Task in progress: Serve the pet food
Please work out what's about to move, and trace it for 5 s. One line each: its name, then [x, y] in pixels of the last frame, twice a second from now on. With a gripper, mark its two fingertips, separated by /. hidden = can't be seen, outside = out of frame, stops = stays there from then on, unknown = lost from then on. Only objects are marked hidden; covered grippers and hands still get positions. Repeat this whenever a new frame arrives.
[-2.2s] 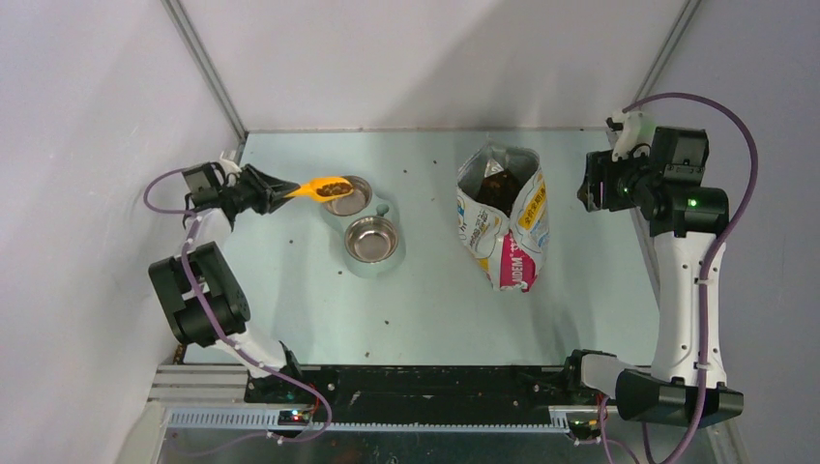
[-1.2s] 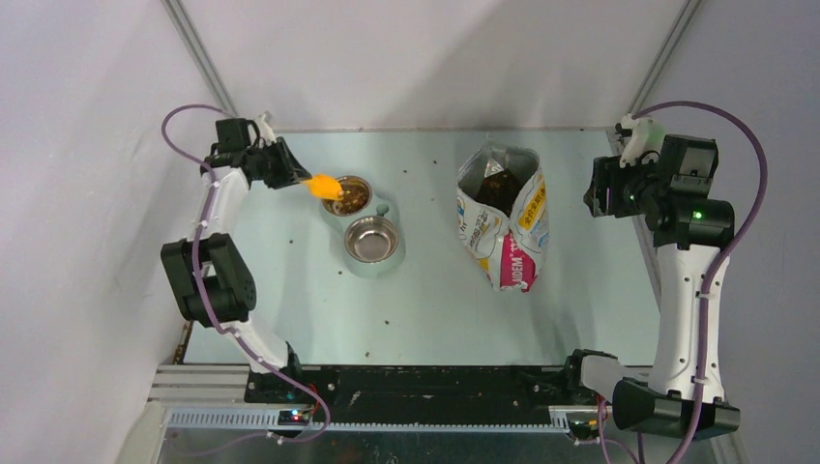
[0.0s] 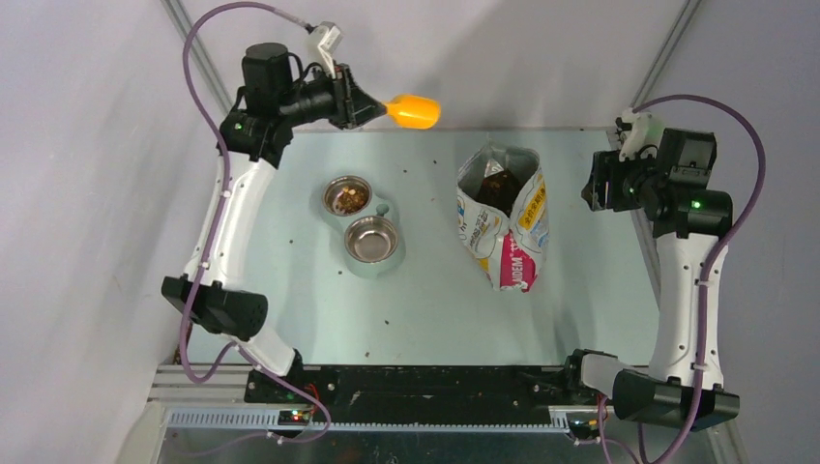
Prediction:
orange plastic scoop: [406, 110] [480, 147] [489, 168] [498, 183] [502, 190] [502, 195] [502, 200] [497, 196] [490, 180] [485, 166] [477, 169]
robot's left gripper: [381, 106]/[386, 108] [456, 137]/[460, 141] [483, 166]/[488, 171] [489, 182]/[494, 187] [492, 201]/[497, 207] [491, 203]/[495, 208] [493, 204]/[497, 207] [491, 194]/[494, 194] [478, 171]/[481, 169] [454, 158]/[457, 155] [446, 158]/[449, 156]
robot's right gripper: [584, 192]/[610, 188] [582, 186]/[608, 182] [576, 193]/[600, 190] [573, 199]/[597, 196] [570, 204]/[594, 202] [570, 204]/[593, 202] [569, 204]/[593, 202] [570, 204]/[594, 202] [575, 205]/[599, 204] stops

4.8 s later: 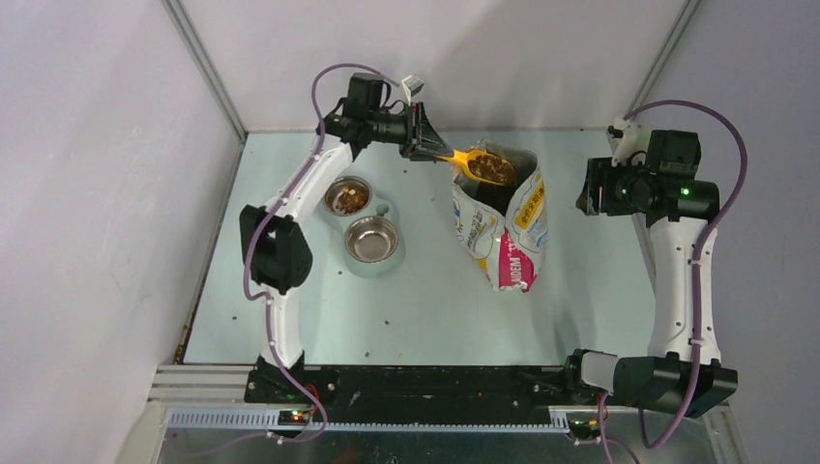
orange plastic scoop: [479, 164] [475, 171] [477, 168] [474, 168] [468, 168] [464, 169] [465, 159] [461, 147] [389, 121] [347, 135] [317, 158]
robot's left gripper: [449, 156]/[452, 153] [445, 168]/[448, 166] [447, 160]/[449, 156] [449, 170]/[452, 167] [444, 161]/[445, 157] [437, 169]/[438, 164] [435, 146]/[435, 142] [426, 140]/[426, 135] [356, 122]/[355, 116] [304, 141]/[302, 135] [280, 165]/[279, 160]

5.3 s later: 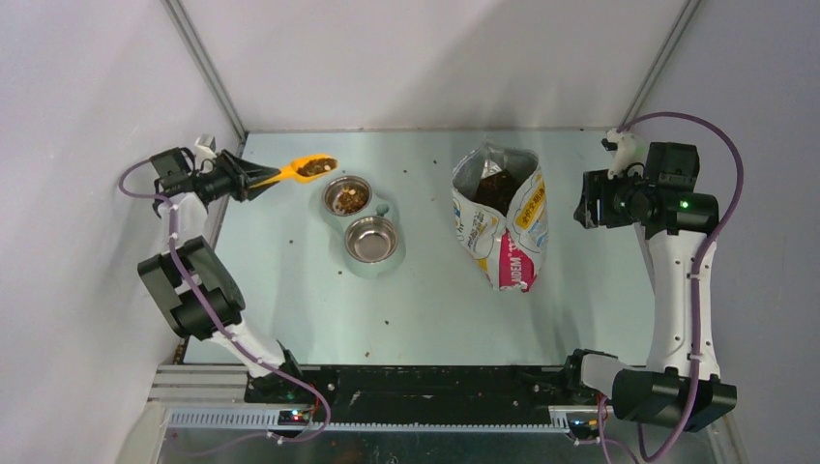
orange plastic scoop: [301, 170] [309, 174] [317, 178] [325, 180] [334, 184] [333, 185] [338, 147] [413, 118] [475, 158] [487, 175] [485, 165]
robot's left gripper: [278, 176]/[278, 171] [275, 197]/[277, 193] [296, 189]/[300, 186] [310, 175]/[316, 174] [324, 178]/[330, 178] [320, 177]/[327, 177] [315, 151]/[322, 152] [377, 108]/[382, 111] [458, 165]/[462, 170] [465, 167]/[470, 171] [472, 166]/[477, 170]
robot's right gripper: [576, 215]/[601, 211] [576, 216]/[601, 212] [576, 217]/[601, 213] [577, 217]/[602, 213] [577, 217]/[602, 213] [577, 217]/[602, 213] [578, 217]/[603, 213] [572, 216]/[605, 212] [573, 211]/[606, 207] [572, 211]/[603, 207] [572, 191]/[603, 181]

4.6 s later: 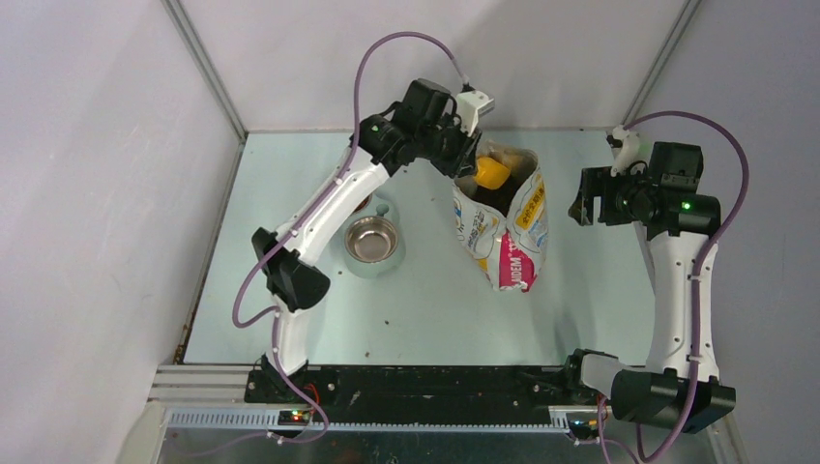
orange plastic scoop: [488, 170] [484, 163] [447, 169] [446, 188] stops
robot's left gripper: [470, 166]/[475, 170] [463, 158]/[468, 163] [413, 161]/[416, 164] [412, 176]/[414, 178] [414, 176]/[415, 177] [415, 173]/[417, 174] [416, 170]/[418, 171] [416, 168]/[418, 170] [417, 163]/[419, 165] stops
robot's right gripper: [571, 211]/[603, 207] [555, 185]/[580, 166] [494, 162]/[504, 141] [448, 179]/[452, 164] [448, 172]/[448, 172] stops

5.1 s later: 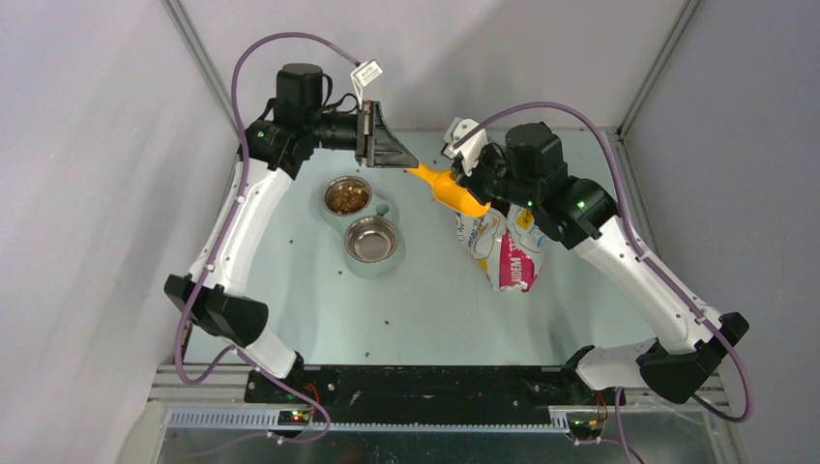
orange plastic scoop: [450, 188] [446, 199] [441, 215] [434, 227] [431, 221] [436, 224] [438, 226] [438, 226] [438, 227] [438, 223] [434, 176]
robot's left gripper: [417, 162]/[419, 163] [414, 171]/[416, 173] [411, 187]/[412, 191] [409, 204]/[410, 211] [407, 199]/[408, 207] [410, 198]/[411, 204] [410, 194]/[412, 205] [409, 194]/[411, 205] [411, 198]/[411, 202] [410, 198]/[411, 202] [396, 148]/[398, 144]
robot's right gripper: [453, 172]/[453, 172] [453, 187]/[464, 162] [435, 216]/[438, 189] [421, 221]/[421, 201] [413, 221]/[412, 203] [411, 216]/[411, 211] [414, 218]/[414, 213] [416, 214]/[415, 210] [416, 215]/[416, 210] [432, 198]/[433, 185] [517, 137]/[530, 132]

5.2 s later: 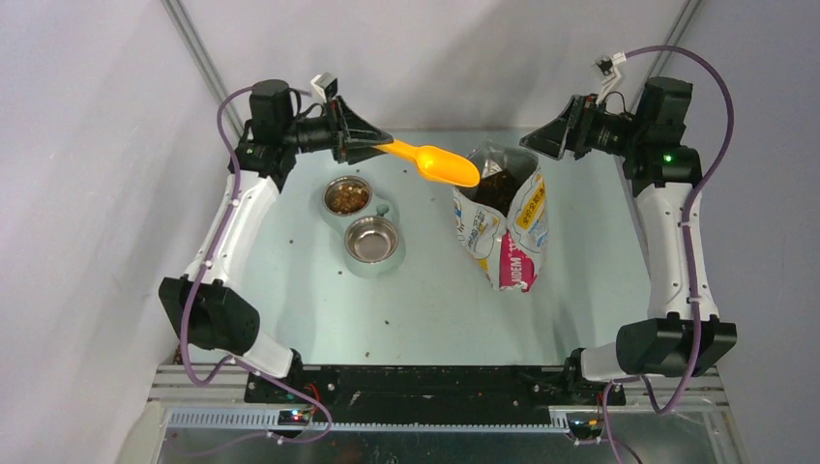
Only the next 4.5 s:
orange plastic scoop: [433, 162] [427, 164] [444, 158] [465, 169] [479, 190] [490, 196] [491, 197] [487, 194] [488, 186] [485, 175]
robot's left gripper: [391, 145]/[392, 139] [385, 150]/[385, 143] [392, 136]/[393, 132] [464, 147]/[470, 152] [476, 175]/[482, 180] [488, 185]/[494, 189] [486, 191]/[493, 194] [479, 184]/[485, 185] [479, 177]/[485, 176] [458, 157]/[462, 154]
robot's right gripper: [521, 140]/[536, 136] [520, 151]/[537, 147] [523, 160]/[541, 152] [550, 167]/[575, 162] [555, 179]/[580, 174] [554, 189]/[579, 185] [553, 190]/[578, 187] [555, 198]/[581, 195] [559, 199]/[586, 195] [564, 203]/[592, 199]

